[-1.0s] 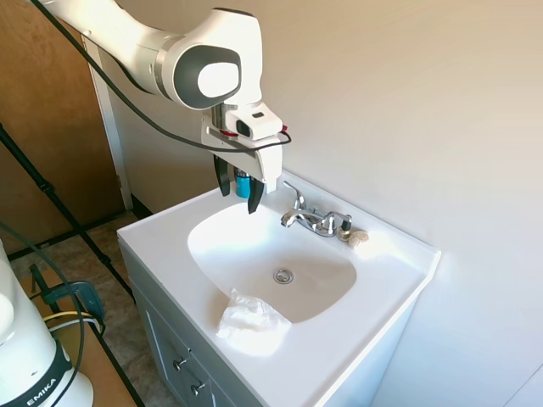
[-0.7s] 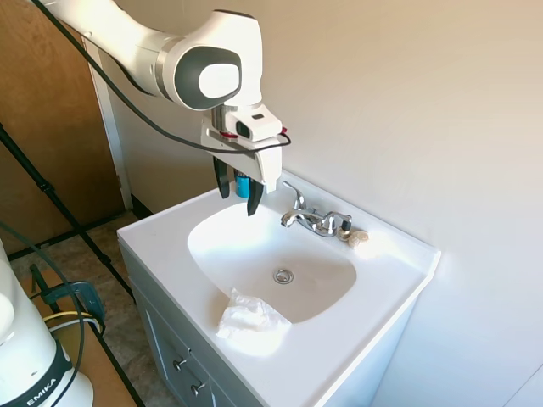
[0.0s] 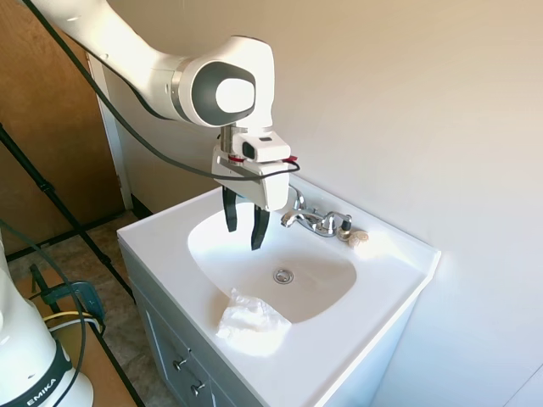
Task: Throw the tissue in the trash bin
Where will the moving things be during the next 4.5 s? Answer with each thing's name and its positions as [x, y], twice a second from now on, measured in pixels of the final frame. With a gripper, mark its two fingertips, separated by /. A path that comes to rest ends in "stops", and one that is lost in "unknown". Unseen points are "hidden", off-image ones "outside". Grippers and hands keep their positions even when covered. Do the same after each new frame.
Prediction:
crumpled white tissue: [252, 322] [252, 322] [252, 324] [253, 328] [253, 328] [256, 317] [251, 291] [221, 246] [191, 202] [171, 172]
gripper: [256, 248]/[234, 232] [258, 283]/[238, 265] [260, 316]/[241, 295] [261, 329]/[241, 306] [260, 326]/[247, 312] [261, 322]/[255, 314] [252, 261]/[252, 261] [208, 178]/[208, 178] [180, 166]/[180, 166] [174, 172]/[174, 172]

